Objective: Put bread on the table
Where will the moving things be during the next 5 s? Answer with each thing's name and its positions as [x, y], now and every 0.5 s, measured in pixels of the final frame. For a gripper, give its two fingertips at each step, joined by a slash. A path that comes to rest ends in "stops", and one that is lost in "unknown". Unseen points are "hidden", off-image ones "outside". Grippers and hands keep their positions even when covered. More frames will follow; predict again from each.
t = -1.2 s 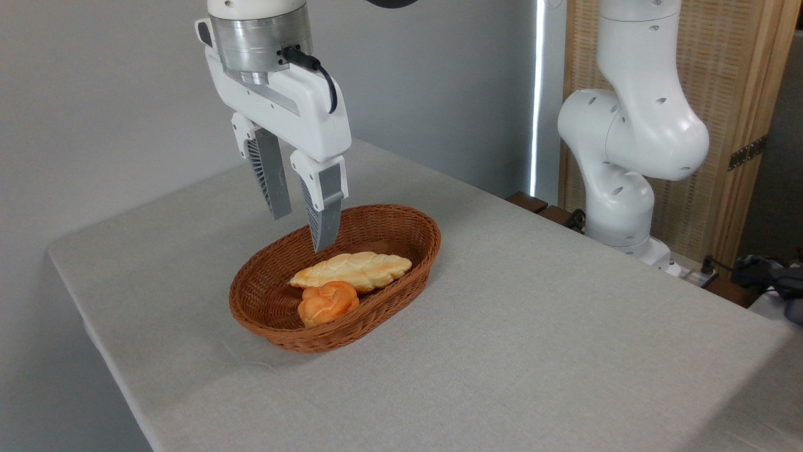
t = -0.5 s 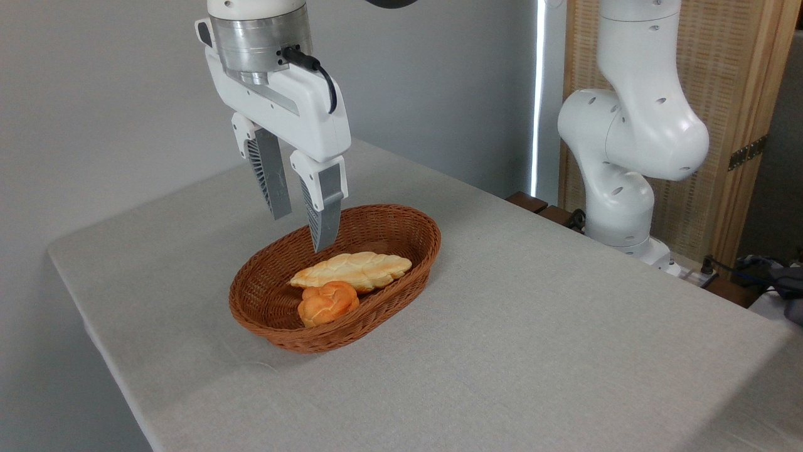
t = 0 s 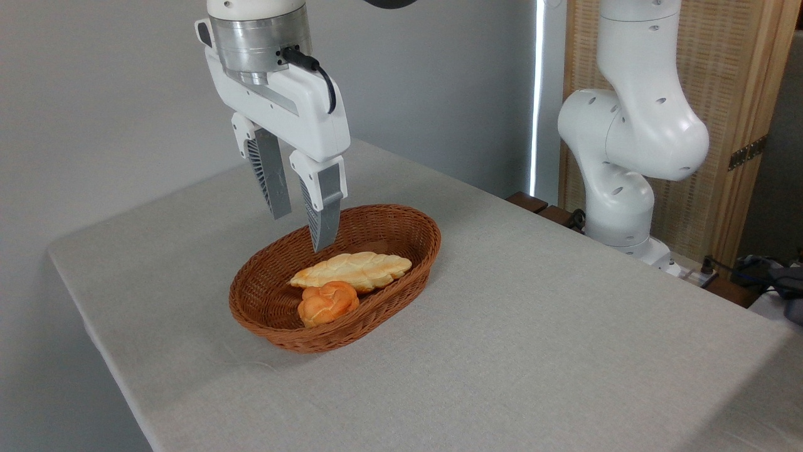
round orange bread roll: [327, 305] [327, 305] [327, 305] [327, 306] [327, 307] [326, 308] [327, 308] [327, 307] [327, 303] [325, 293] [324, 284]
robot gripper: [319, 251]/[280, 218] [319, 265]/[285, 233] [322, 283]/[295, 249] [327, 300]/[306, 265] [327, 310]/[310, 274] [327, 318]/[314, 282] [328, 318]/[316, 284] [327, 313]/[318, 288] [325, 304]/[321, 293] [323, 291]/[320, 281] [321, 279]/[319, 269]

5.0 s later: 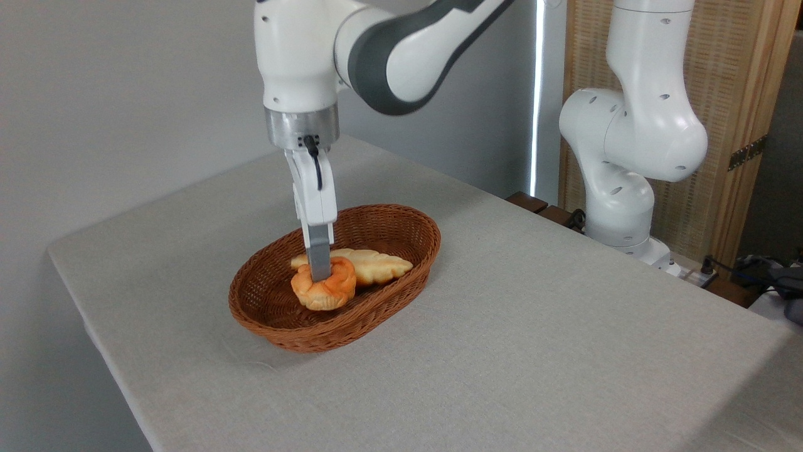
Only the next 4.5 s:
round orange bread roll: [324, 284] [349, 291] [368, 309] [360, 359] [357, 376] [369, 375] stops
robot gripper: [321, 279]/[319, 269] [345, 286]/[342, 276] [362, 304]/[360, 294] [351, 355]/[354, 342] [344, 376]/[349, 357] [342, 386]/[349, 344] [340, 360]/[331, 317] [358, 293]/[316, 260] [336, 261]/[289, 234] [335, 257]/[287, 230]

